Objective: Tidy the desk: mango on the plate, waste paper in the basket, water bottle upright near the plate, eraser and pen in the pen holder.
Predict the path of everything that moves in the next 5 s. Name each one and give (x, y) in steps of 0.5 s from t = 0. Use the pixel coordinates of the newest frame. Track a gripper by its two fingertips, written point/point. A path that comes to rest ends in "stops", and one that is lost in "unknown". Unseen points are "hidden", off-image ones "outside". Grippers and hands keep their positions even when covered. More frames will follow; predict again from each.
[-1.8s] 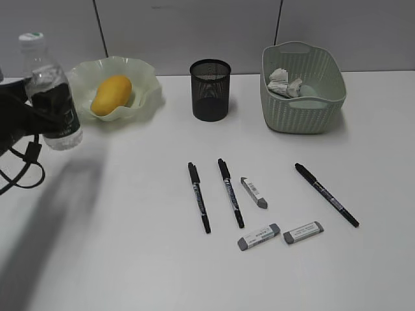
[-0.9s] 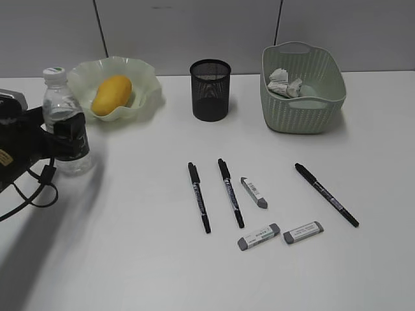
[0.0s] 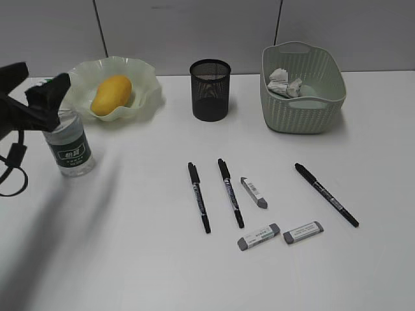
robot's left gripper: (25, 65)/(63, 75) outside outside outside stops
robot's right gripper: outside outside outside outside outside outside outside outside outside outside (331, 141)/(352, 129)

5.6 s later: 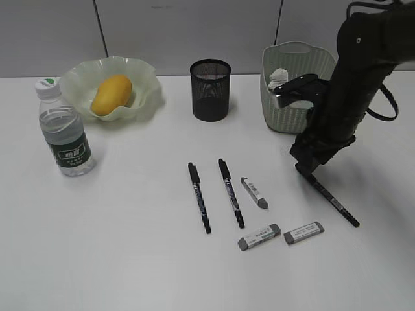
black marker pen: (326, 194) (326, 194) (326, 194) (326, 193) (327, 191) (318, 96) (289, 3) (253, 9) (233, 30) (213, 51) (208, 69)
robot's right gripper: (306, 171)/(321, 161) (296, 170)/(311, 161) (299, 169)/(314, 161) (299, 177)/(312, 170) (302, 175)/(308, 172) (298, 62)/(305, 60) outside outside outside (210, 27)/(217, 25) (202, 16)/(226, 11)

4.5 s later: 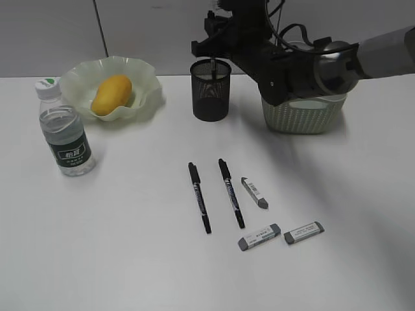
black marker pen: (213, 51) (208, 68) (204, 80) stops
robot's left gripper: outside outside outside outside outside outside outside outside outside (20, 162)/(54, 161) (152, 139)/(181, 138)
robot's right gripper: (210, 25)/(217, 24) (202, 17)/(226, 12) outside outside (269, 8)/outside (329, 64)/(363, 50) (362, 36)/(399, 23) outside outside stops

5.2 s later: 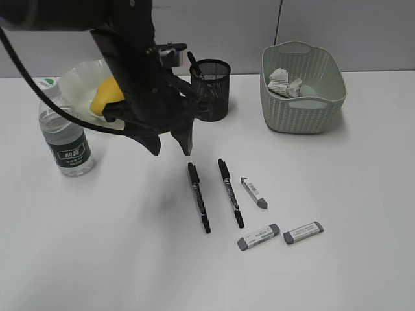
black marker pen: (199, 197) (199, 197) (199, 197) (193, 190) (198, 131) (203, 52) (207, 12) (210, 40) (209, 52) (215, 82) (215, 82)
robot's left gripper: (161, 149)/(188, 149) (174, 175)/(199, 171) (180, 172)/(203, 167) (190, 174)/(197, 172) (196, 98)/(201, 97) outside outside (209, 3)/(213, 4) (204, 12)/(218, 13) outside outside

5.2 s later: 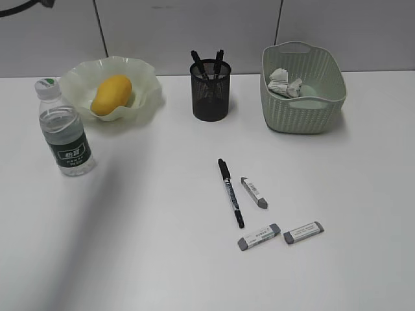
robot's right gripper: outside outside (392, 92)/outside (278, 88)/(304, 85) (230, 125)/(251, 122) (216, 143)/(236, 139) (212, 151)/(232, 147) (211, 158)/(231, 154) (215, 163)/(233, 158) (220, 162)/(229, 160) (216, 166)/(234, 162)

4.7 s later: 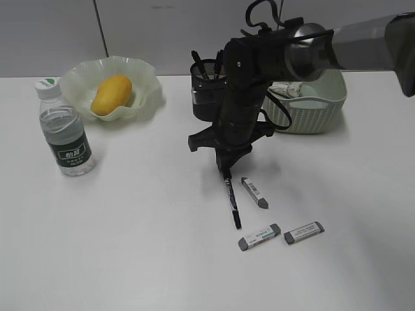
black marker pen: (231, 194) (231, 194) (232, 194) (234, 187) (228, 159) (220, 116) (213, 73) (206, 42) (205, 61) (204, 82) (204, 82)
robot's right gripper: (221, 164)/(228, 163) (217, 166)/(233, 162) (219, 166)/(232, 163) (222, 165)/(229, 164) (215, 109)/(219, 109) outside outside (202, 5)/(206, 4) (195, 14)/(218, 6) outside (289, 39)/(323, 23)

